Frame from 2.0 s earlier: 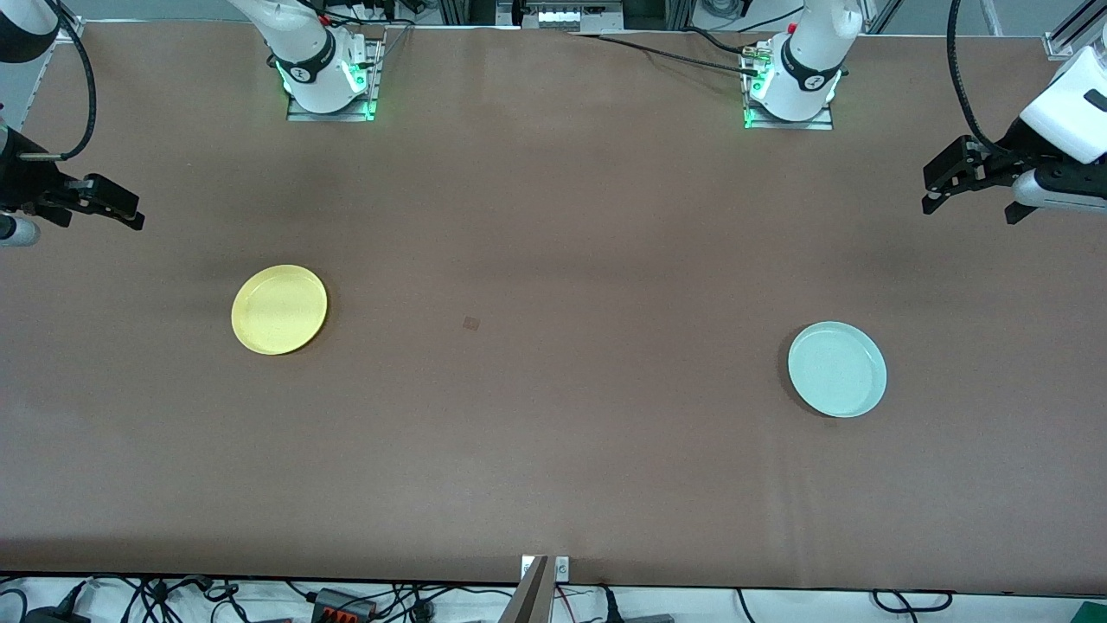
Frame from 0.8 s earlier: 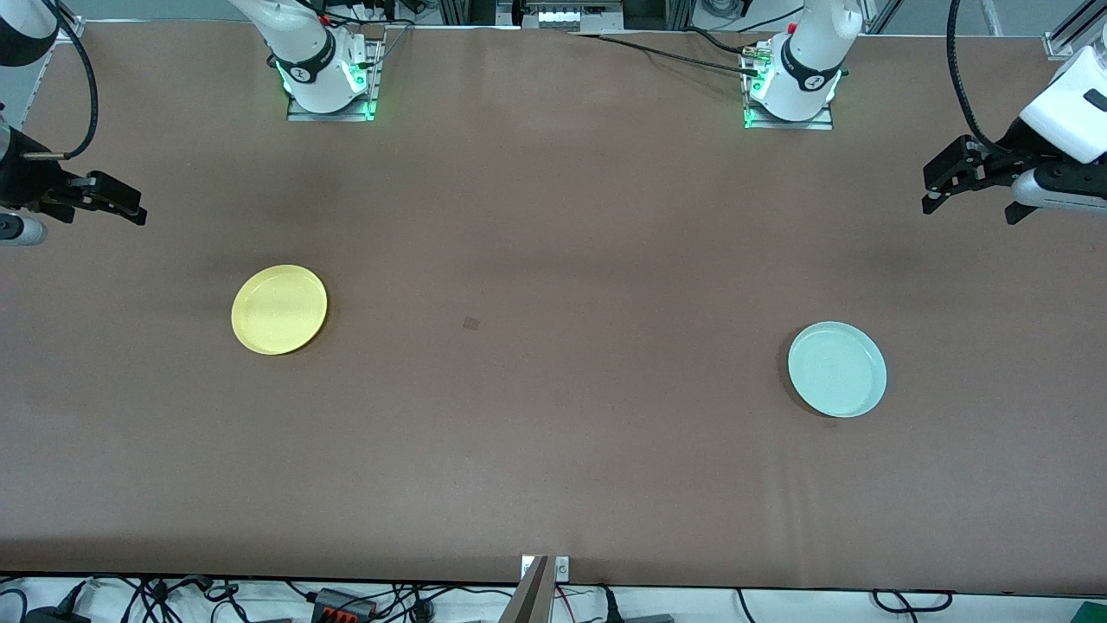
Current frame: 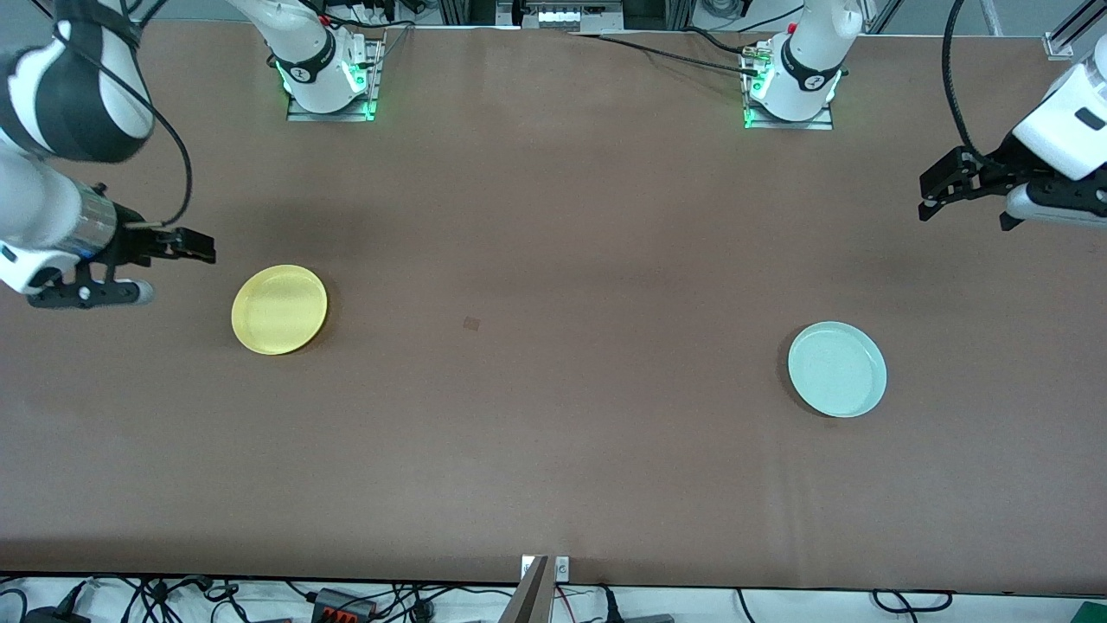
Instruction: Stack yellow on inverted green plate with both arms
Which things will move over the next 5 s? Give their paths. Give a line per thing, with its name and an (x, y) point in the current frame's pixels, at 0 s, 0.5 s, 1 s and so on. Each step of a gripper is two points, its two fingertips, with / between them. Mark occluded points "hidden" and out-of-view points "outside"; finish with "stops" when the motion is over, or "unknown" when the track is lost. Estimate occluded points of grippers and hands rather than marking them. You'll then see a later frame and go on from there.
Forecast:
pale green plate: (837, 369) (837, 369) (837, 369) (837, 369) (837, 369) (837, 369) (834, 370) (837, 382) (817, 388) (774, 383) (720, 360)
robot's left gripper: (922, 216)/(997, 226) (899, 255)/(967, 264) (910, 275)/(976, 281) (891, 361)/(946, 364) (880, 373)/(924, 376) (862, 371)/(894, 382) (870, 378)/(877, 381) (884, 400)/(885, 400) (878, 408)/(879, 408) (829, 399)/(830, 400) (745, 353)/(746, 353)
robot's right gripper: (152, 262)/(211, 259) (183, 284)/(235, 283) (199, 296)/(244, 300) (218, 298)/(257, 304) (219, 295)/(254, 301) (235, 297)/(246, 298) (235, 302)/(238, 302) (226, 309)/(227, 309) (241, 309)/(242, 308) stops

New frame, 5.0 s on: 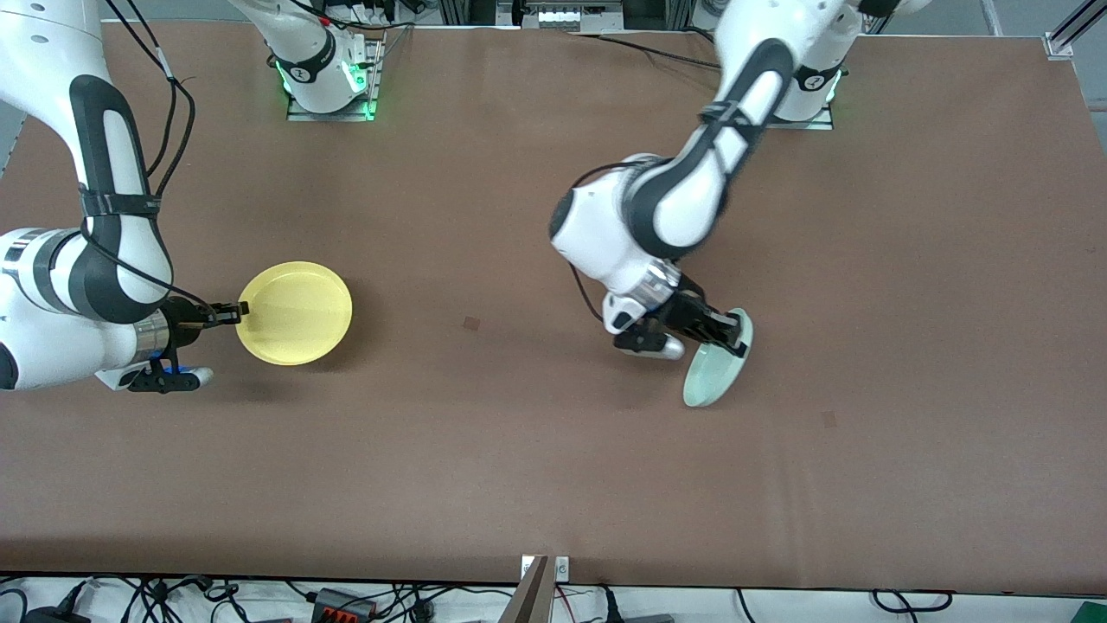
yellow plate: (294, 313) (299, 312) (304, 311) (312, 311) (337, 310) (475, 313) (573, 322) (624, 332) (640, 335) stops
pale green plate: (718, 358) (682, 344) (673, 338) (657, 340) (643, 343) stops
robot's left gripper: (741, 352)/(743, 352) (694, 328)/(696, 327) (665, 319)/(677, 314) (584, 308)/(630, 291) (610, 329)/(660, 309) (732, 354)/(795, 346) (824, 288)/(892, 288) (847, 239)/(909, 254) (869, 254)/(935, 269) (894, 237)/(962, 249) (907, 243)/(975, 251)
robot's right gripper: (242, 307)/(243, 307) (247, 307)/(249, 307) (251, 308)/(252, 308) (250, 308)/(251, 308) (280, 308)/(281, 307) (423, 308)/(424, 308) (527, 308)/(528, 308) (588, 307)/(589, 307) (604, 306)/(606, 307) (609, 301)/(610, 301) (599, 300)/(615, 309)

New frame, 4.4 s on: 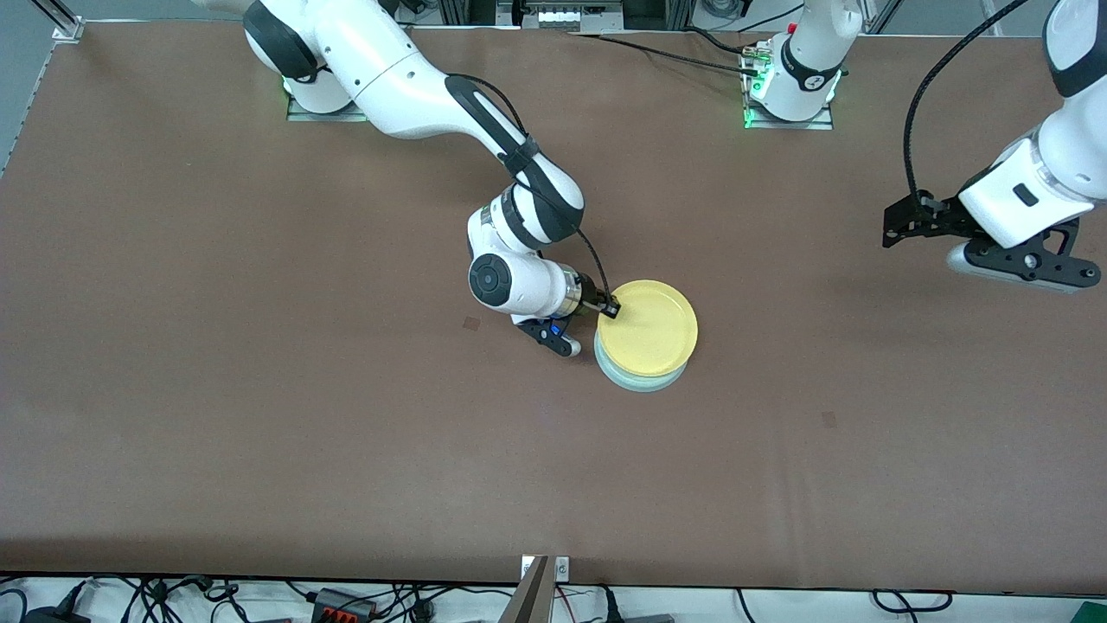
robot's left gripper: (887, 243)/(955, 256) (906, 239)/(975, 250) (901, 235)/(970, 243) stops
robot's right gripper: (609, 300)/(610, 301) (603, 300)/(613, 305) (539, 310)/(578, 328) (422, 326)/(473, 337) (306, 330)/(362, 341) (198, 332)/(259, 343) (52, 296)/(118, 305) (28, 270)/(98, 273) (55, 244)/(122, 246) (71, 221)/(136, 223) (71, 219)/(138, 220)

